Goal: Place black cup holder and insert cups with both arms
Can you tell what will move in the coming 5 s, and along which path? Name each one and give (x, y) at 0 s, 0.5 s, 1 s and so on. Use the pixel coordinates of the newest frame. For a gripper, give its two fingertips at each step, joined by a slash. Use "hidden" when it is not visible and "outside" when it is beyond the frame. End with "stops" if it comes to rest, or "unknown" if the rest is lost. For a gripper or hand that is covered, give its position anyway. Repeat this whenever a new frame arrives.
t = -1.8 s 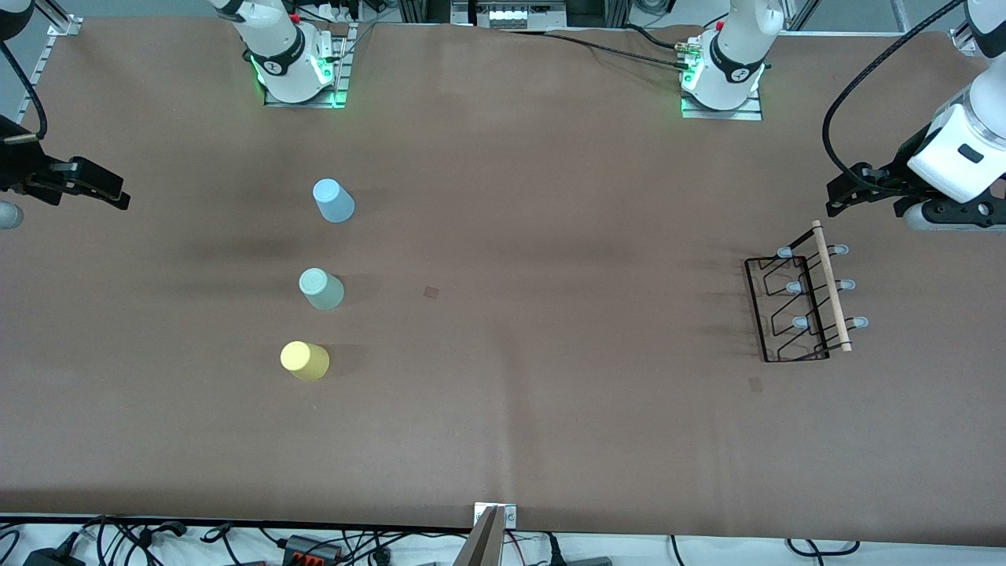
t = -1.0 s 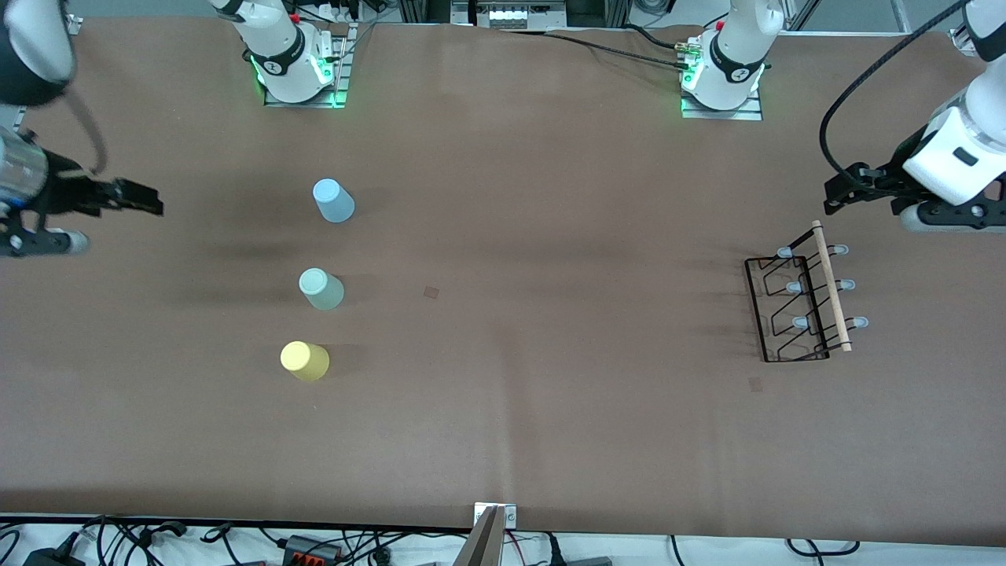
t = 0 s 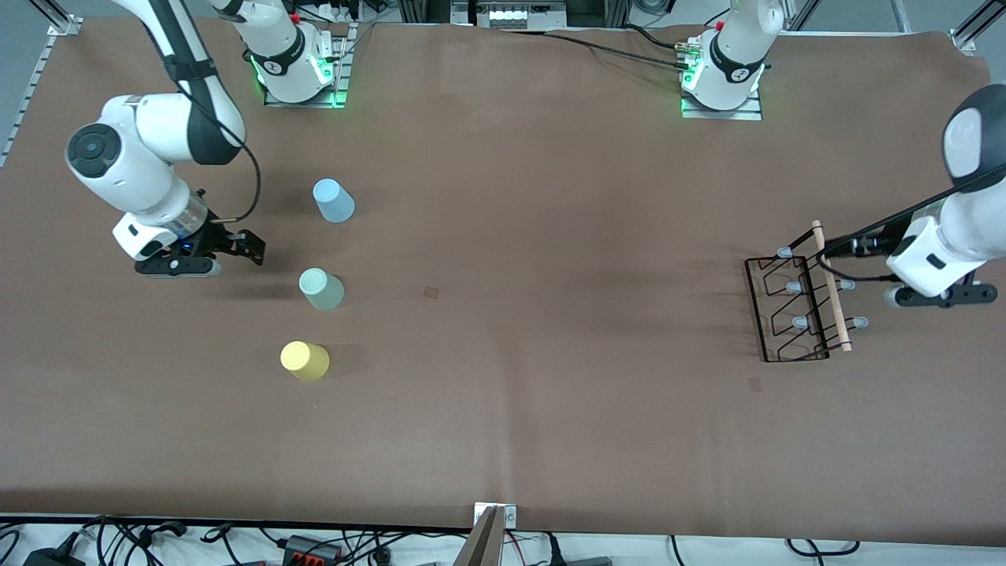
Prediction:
black wire cup holder with wooden handle: (803, 297) (803, 297) (803, 297) (803, 297) (803, 297) (809, 296) (771, 289) (677, 276) (582, 264) (540, 249) (521, 247)
pale green cup: (321, 288) (321, 288) (321, 288) (323, 289) (324, 289) (323, 291) (316, 285) (303, 270) (290, 254) stops
robot's left gripper: (827, 253)/(882, 251) (815, 290)/(867, 291) (812, 297)/(854, 297) (822, 297)/(838, 297) (822, 296)/(834, 295) (828, 298)/(836, 298) (827, 291)/(836, 292) (701, 271)/(711, 272) (584, 240)/(592, 241) (533, 232)/(541, 233) (517, 232)/(525, 233)
robot's right gripper: (214, 262)/(258, 262) (261, 278)/(304, 279) (288, 287)/(329, 287) (298, 284)/(338, 285) (301, 284)/(341, 284) (301, 286)/(336, 286) (300, 287)/(329, 287) (283, 268)/(314, 266) (268, 248)/(301, 246) stops

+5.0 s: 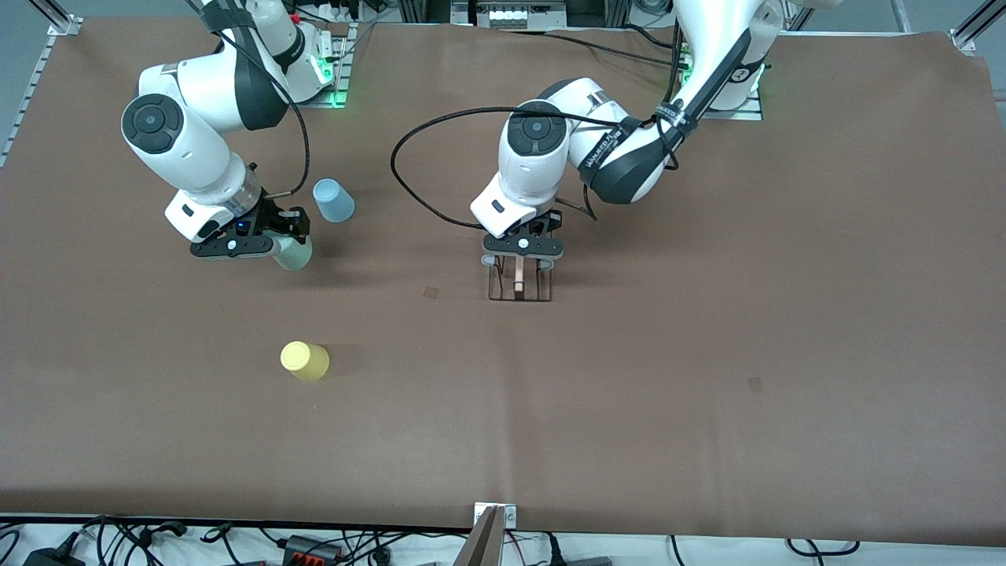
pale green cup: (289, 248) (316, 235) (343, 222) (372, 209) (460, 188) (476, 199) (492, 211) stops
robot's left gripper: (516, 233)/(524, 234) (512, 239)/(522, 240) (510, 243)/(549, 242) (604, 253)/(659, 259) (704, 284)/(763, 295) (771, 275)/(832, 287) (801, 242)/(861, 255) (835, 229)/(899, 236) (839, 208)/(904, 214) stops
robot's right gripper: (267, 243)/(300, 241) (268, 242)/(301, 240) (275, 231)/(309, 231) (350, 196)/(384, 202) (449, 171)/(479, 183) (474, 185)/(502, 196) (470, 184)/(507, 198) (363, 211)/(410, 223) (245, 289)/(291, 286) (263, 340)/(308, 333) (276, 363)/(319, 357)

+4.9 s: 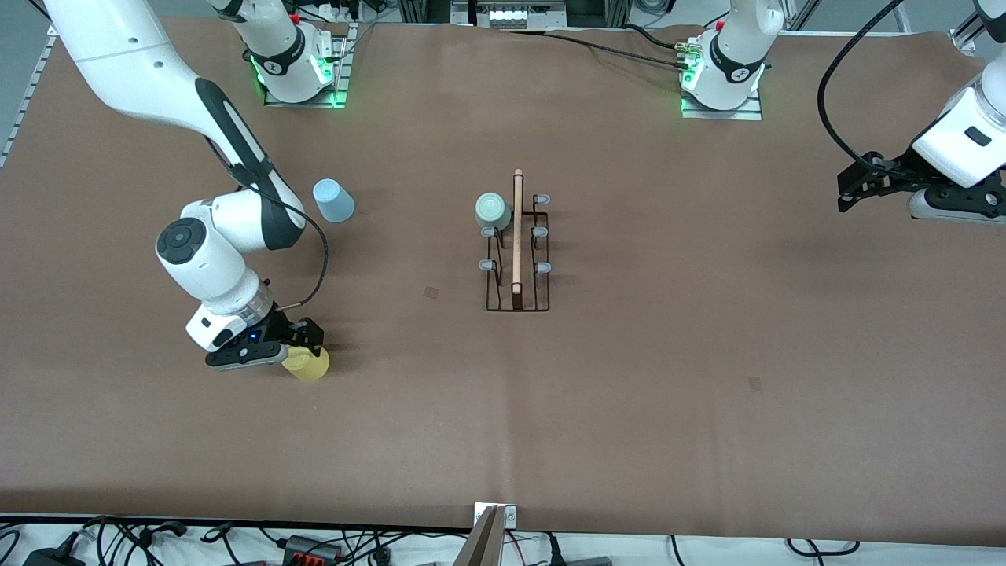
yellow cup: (305, 360) (298, 352) (303, 342) (369, 317) (435, 291) (489, 270) stops
robot's right gripper: (272, 361)/(316, 354) (285, 367)/(320, 359) (269, 342)/(303, 335) (339, 273)/(376, 276) (456, 260)/(490, 266) (470, 270)/(502, 275) (457, 274)/(503, 280) (322, 275)/(376, 280) (112, 231)/(175, 234) (15, 182)/(81, 191) (59, 203)/(124, 206)

